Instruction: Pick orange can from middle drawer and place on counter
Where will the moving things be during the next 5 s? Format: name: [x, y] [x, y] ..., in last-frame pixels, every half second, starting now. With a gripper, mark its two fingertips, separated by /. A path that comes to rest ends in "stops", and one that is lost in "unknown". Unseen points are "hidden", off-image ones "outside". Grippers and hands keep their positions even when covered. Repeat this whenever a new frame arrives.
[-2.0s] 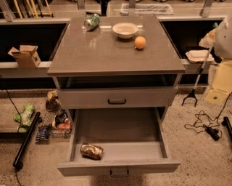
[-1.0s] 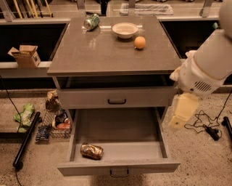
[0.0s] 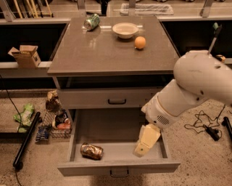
robot gripper with cream fingers: [137, 155]/[138, 144] [126, 162]/[128, 151] [115, 168]/[118, 157] [107, 171]/[110, 161] [103, 169]/[106, 158] [96, 159]/[99, 149] [93, 156]/[97, 146] [89, 154]/[93, 144] [86, 153]/[90, 143] [86, 153]/[90, 144] [85, 156]/[89, 147]

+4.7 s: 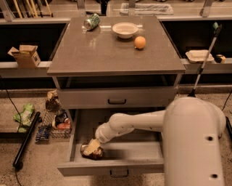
orange can: [92, 151] [92, 151] [92, 150] [92, 150] [93, 149] [94, 145] [95, 142] [94, 139] [94, 136] [92, 128] [91, 119]
robot gripper with cream fingers: [85, 154]/[90, 145] [85, 157]/[89, 147] [86, 157]/[89, 148] [88, 155]/[90, 147] [89, 154]/[91, 147] [90, 151]/[92, 142] [91, 147]/[93, 138] [91, 146]/[93, 134] [90, 143]/[92, 130] [89, 135]/[90, 121] [88, 127]/[89, 112]

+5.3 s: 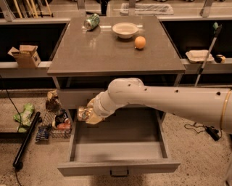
orange can: [91, 114] [92, 110] [95, 93] [95, 76] [88, 66] [82, 56] [79, 47] [80, 45] [82, 46] [84, 48] [84, 49]
robot gripper with cream fingers: [87, 122]/[88, 106] [88, 118]/[89, 102] [90, 102]/[91, 84] [91, 86]/[90, 67] [85, 75]/[84, 57] [79, 64]/[78, 47] [75, 54]/[77, 39] [75, 52]/[79, 38] [77, 52]/[81, 39] [78, 55]/[82, 41] [78, 58]/[83, 42]

